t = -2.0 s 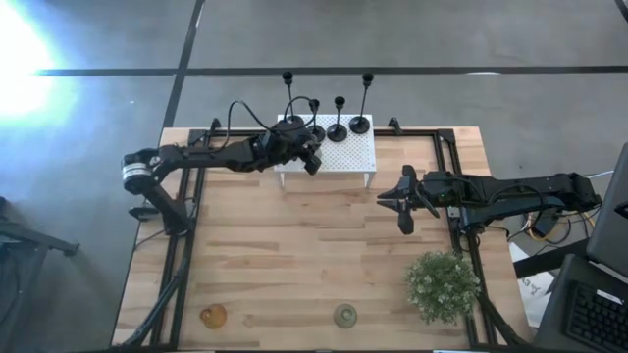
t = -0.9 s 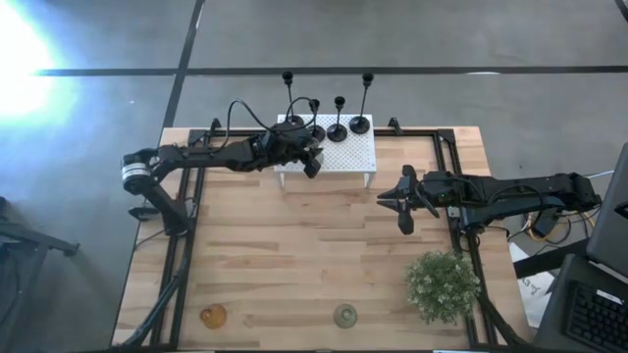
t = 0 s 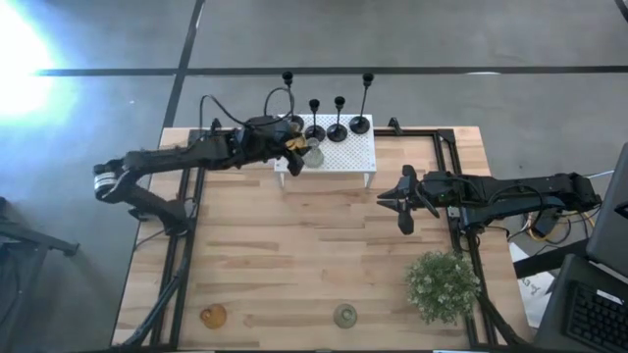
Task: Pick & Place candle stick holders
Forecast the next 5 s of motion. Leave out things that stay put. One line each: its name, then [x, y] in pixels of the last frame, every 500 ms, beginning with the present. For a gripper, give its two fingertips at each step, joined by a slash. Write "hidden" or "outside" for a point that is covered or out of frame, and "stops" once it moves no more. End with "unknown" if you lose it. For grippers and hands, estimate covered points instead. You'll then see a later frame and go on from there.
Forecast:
robot's left gripper: [301, 132]/[310, 144] [290, 160]/[295, 175] [288, 198]/[289, 217] [283, 221]/[285, 239] [280, 230]/[280, 247] [266, 222]/[265, 239] [263, 218]/[263, 234] stops
robot's right gripper: [377, 202]/[377, 198] [377, 202]/[377, 198] [377, 202]/[377, 198] [370, 198]/[370, 194] [356, 231]/[354, 227] [371, 278]/[370, 275] [373, 299]/[370, 291] [371, 314]/[368, 301] [359, 325]/[354, 311] [352, 319]/[349, 305] [345, 328]/[341, 314]

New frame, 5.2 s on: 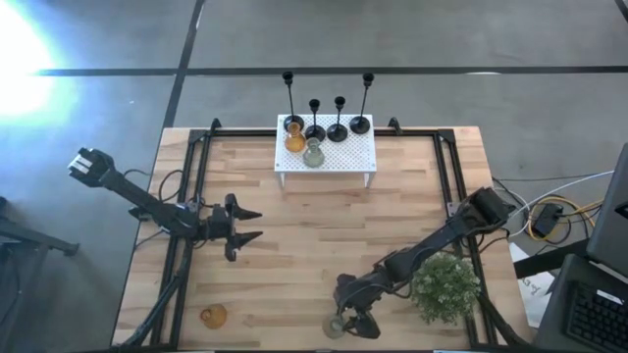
robot's right gripper: [341, 330]/[336, 316] [342, 323]/[338, 309] [342, 313]/[339, 299] [335, 318]/[333, 305] [335, 333]/[332, 321] [335, 332]/[332, 320] [336, 330]/[333, 320] [332, 317]/[332, 314] [333, 277]/[333, 275] [333, 245]/[333, 243] [340, 229]/[340, 228]

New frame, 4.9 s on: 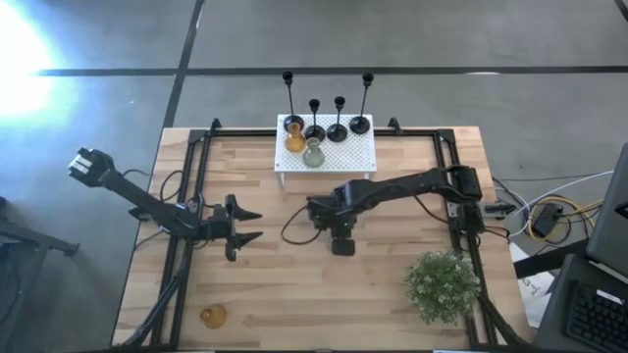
green glass candle holder: hidden hidden [343, 178] [338, 161] [337, 154] stops
robot's right gripper: [337, 234]/[337, 233] [345, 200]/[345, 200] [345, 170]/[345, 169] [342, 153]/[342, 153] [341, 147]/[342, 146] [339, 144]/[340, 143] [341, 145]/[341, 145] [338, 145]/[339, 143] [336, 144]/[338, 140] [337, 144]/[341, 136] [338, 145]/[343, 136]

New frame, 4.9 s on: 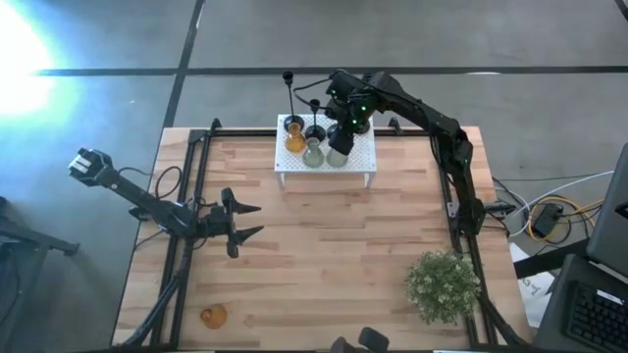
amber glass candle holder: [213, 316] [213, 316] [213, 316] [213, 316] [213, 316] [213, 316] [213, 316] [213, 316] [214, 315] [217, 314] [223, 306]
robot's left gripper: [261, 209]/[263, 226] [261, 209]/[263, 226] [261, 210]/[263, 226] [261, 211]/[263, 227] [260, 227]/[258, 243] [218, 258]/[218, 269] [203, 293]/[207, 304] [202, 306]/[206, 317] [203, 307]/[208, 318] [206, 305]/[211, 317] [210, 307]/[213, 317]
robot's right gripper: [337, 145]/[342, 136] [337, 139]/[342, 129] [353, 147]/[357, 139] [379, 183]/[379, 178] [389, 205]/[389, 205] [385, 212]/[385, 212] [378, 210]/[378, 210] stops

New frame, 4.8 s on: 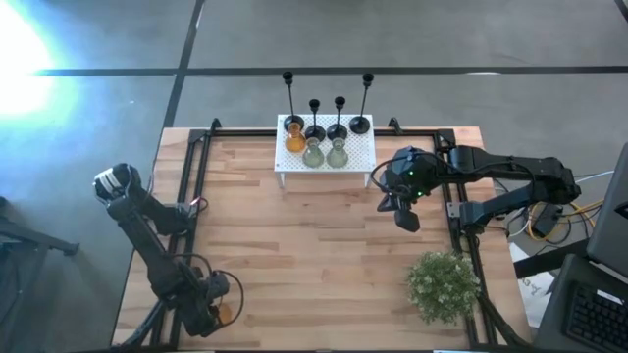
amber glass candle holder: [219, 314] [230, 295] [247, 272] [284, 230] [321, 216] [338, 208] [337, 208] [337, 207] [336, 206] [341, 203] [347, 199]
robot's left gripper: [209, 307]/[213, 318] [216, 306]/[216, 307] [240, 271]/[240, 272] [275, 223]/[275, 224] [316, 208]/[316, 209] [331, 199]/[330, 200] [327, 200]/[327, 201] stops
robot's right gripper: [378, 210]/[378, 210] [375, 209]/[375, 209] [374, 209]/[374, 209] [359, 208]/[359, 208] [353, 209]/[351, 201] [345, 212]/[343, 200] [326, 218]/[324, 202] stops

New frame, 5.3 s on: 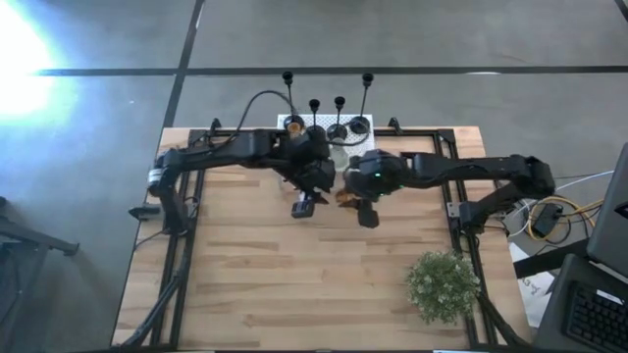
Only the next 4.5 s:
amber glass candle holder: [350, 197] [360, 178] [369, 159] [364, 147] [362, 142] [364, 143] [365, 145] [363, 145] stops
robot's left gripper: [327, 192]/[325, 201] [303, 183]/[302, 194] [267, 184]/[268, 194] [262, 187]/[263, 196] stops
robot's right gripper: [338, 205]/[337, 198] [361, 183]/[361, 176] [362, 153]/[364, 146] [357, 140]/[360, 134] [355, 136]/[359, 130] [359, 135]/[362, 130] [359, 138]/[363, 133] [355, 143]/[359, 138] [355, 136]/[360, 131] [354, 133]/[359, 129]

